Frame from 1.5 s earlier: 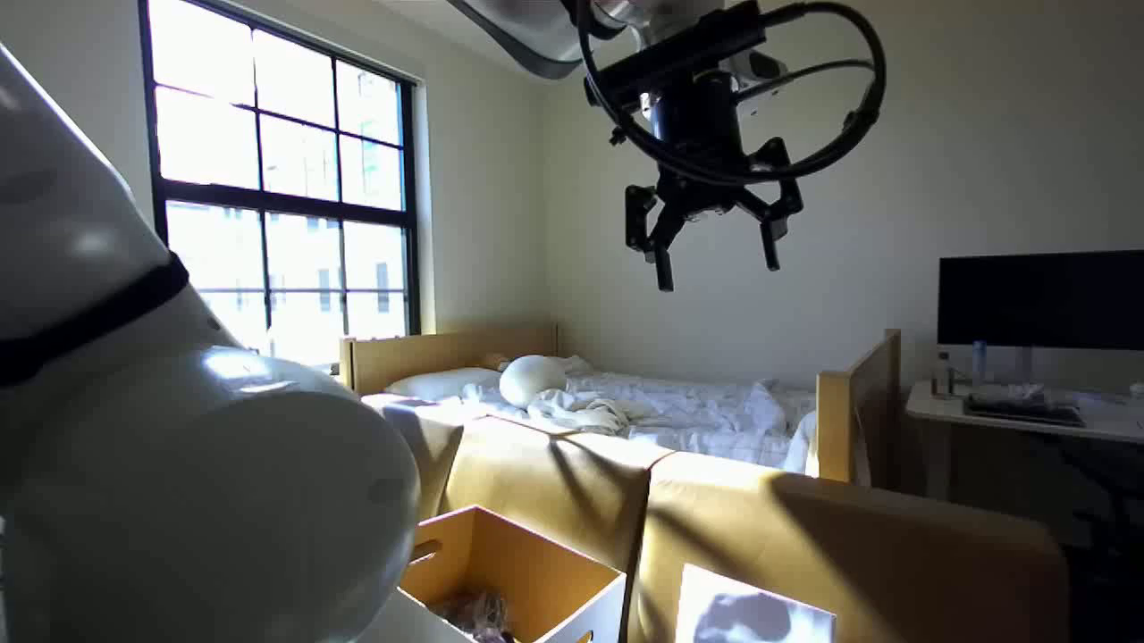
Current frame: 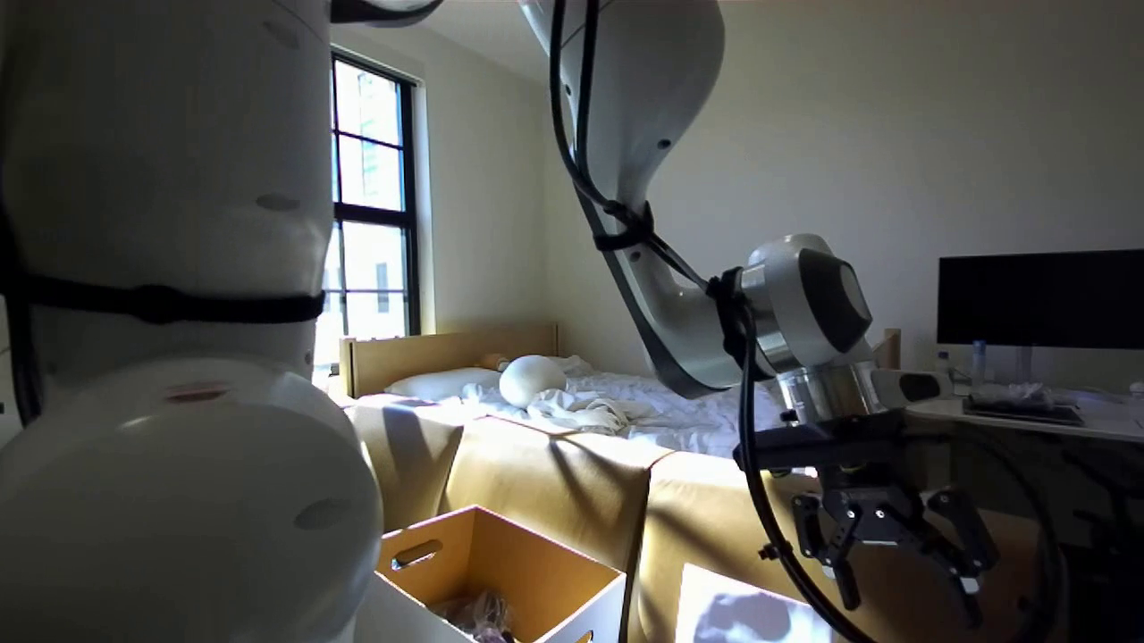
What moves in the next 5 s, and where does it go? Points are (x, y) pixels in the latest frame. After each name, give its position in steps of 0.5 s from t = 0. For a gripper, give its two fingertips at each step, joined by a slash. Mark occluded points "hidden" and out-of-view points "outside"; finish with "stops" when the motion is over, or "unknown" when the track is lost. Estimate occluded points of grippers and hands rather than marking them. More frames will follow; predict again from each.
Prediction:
thin dark book: hidden hidden hidden hidden hidden hidden hidden hidden hidden (735, 532) (622, 463)
gripper: (969, 622)/(859, 607) outside outside outside outside outside outside outside outside (765, 531)/(753, 532) (618, 406)/(608, 406)

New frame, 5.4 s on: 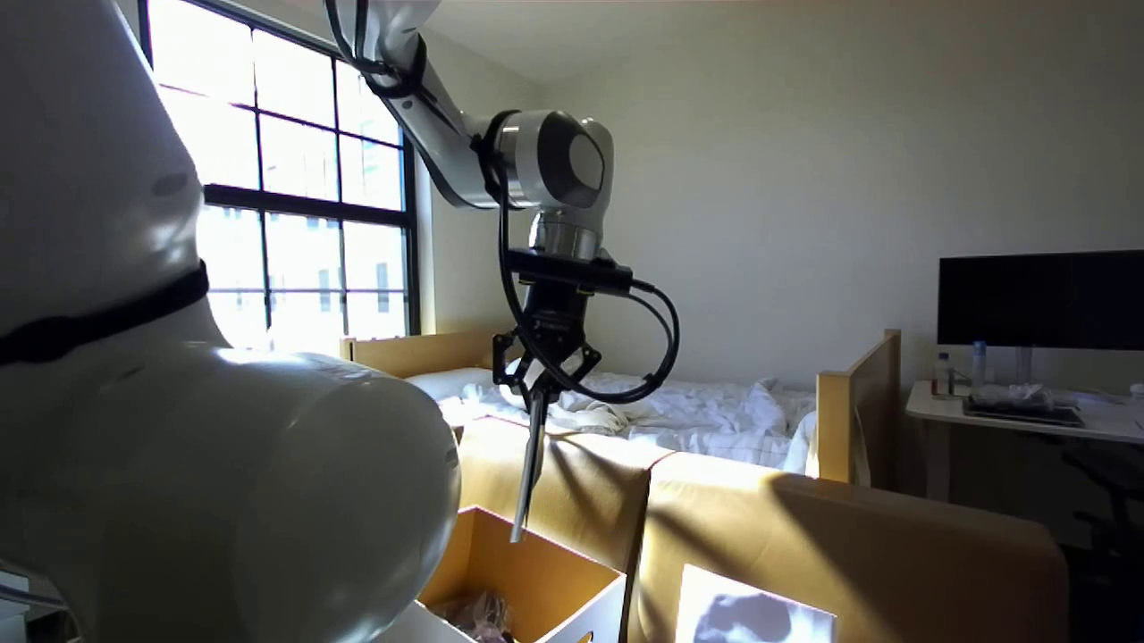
thin dark book: (531, 463) (484, 518) (466, 525) (455, 541) (459, 595) hidden hidden hidden hidden hidden hidden
gripper: (543, 422)/(533, 421) (479, 501)/(469, 498) (514, 471)/(505, 471) (445, 509)/(438, 512) (453, 569)/(446, 574) (435, 622)/(427, 625) (447, 633)/(427, 639) (462, 573)/(417, 583) (552, 452)/(500, 465) (682, 409)/(618, 423) (919, 443)/(808, 458)

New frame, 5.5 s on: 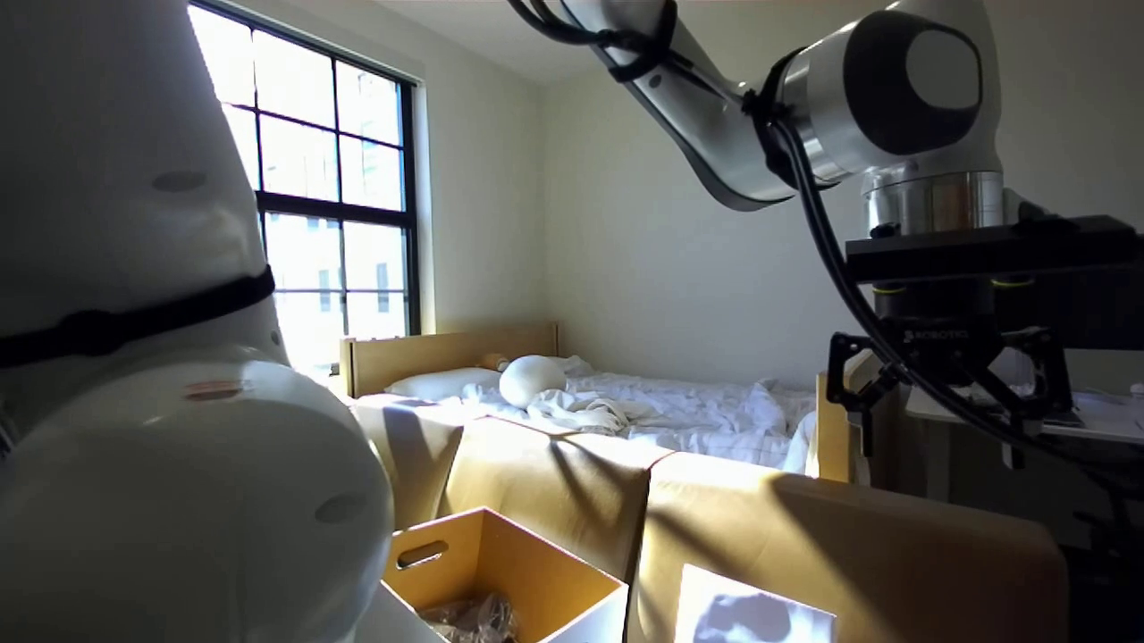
gripper: (1009, 468)/(874, 457) outside/(1000, 494) outside outside outside outside outside outside outside outside outside

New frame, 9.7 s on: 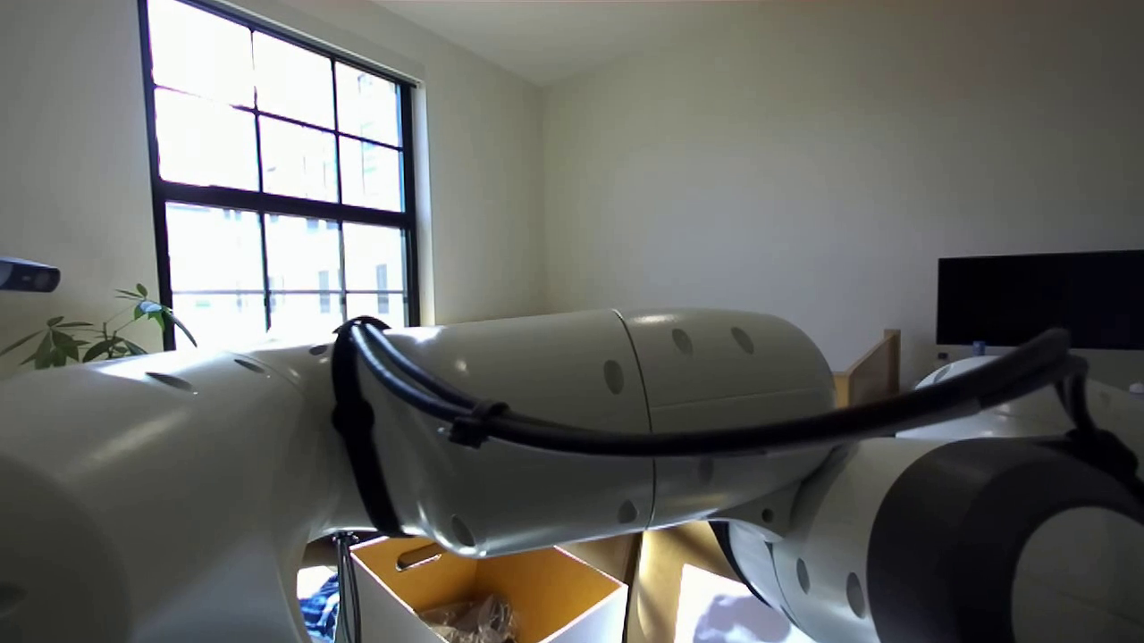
gripper: outside outside outside outside outside (1106, 505)/(1105, 505) (1068, 522)/(1068, 522) (1086, 532)/(1085, 532) (1003, 640)/(1002, 639) outside outside

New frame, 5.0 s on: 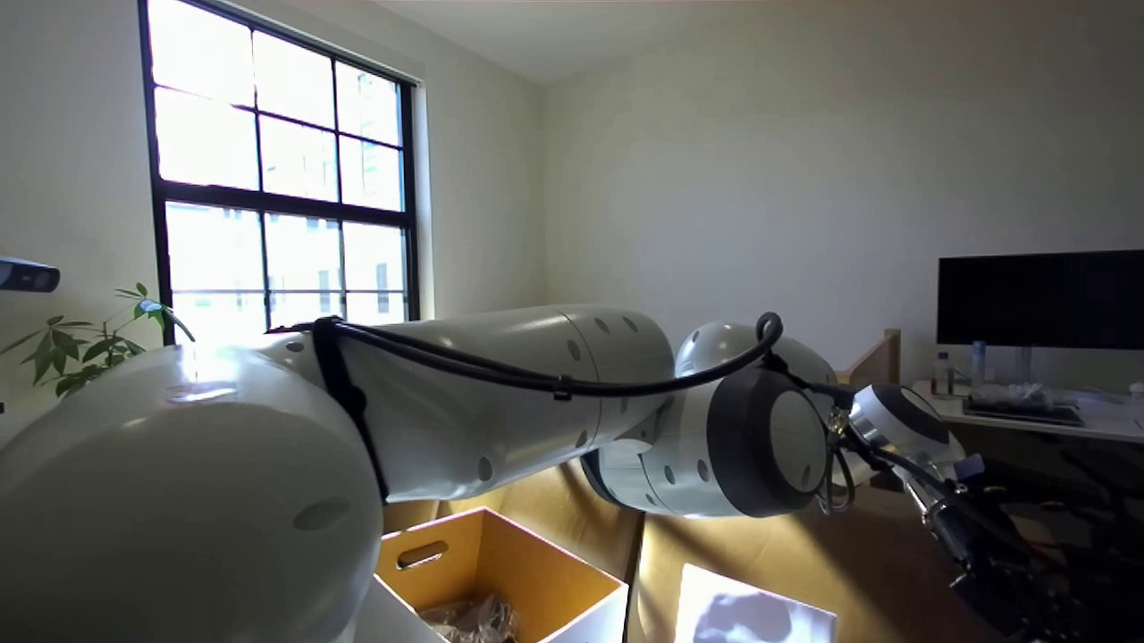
gripper: outside outside outside outside outside outside (973, 633)/(972, 632) outside outside outside outside

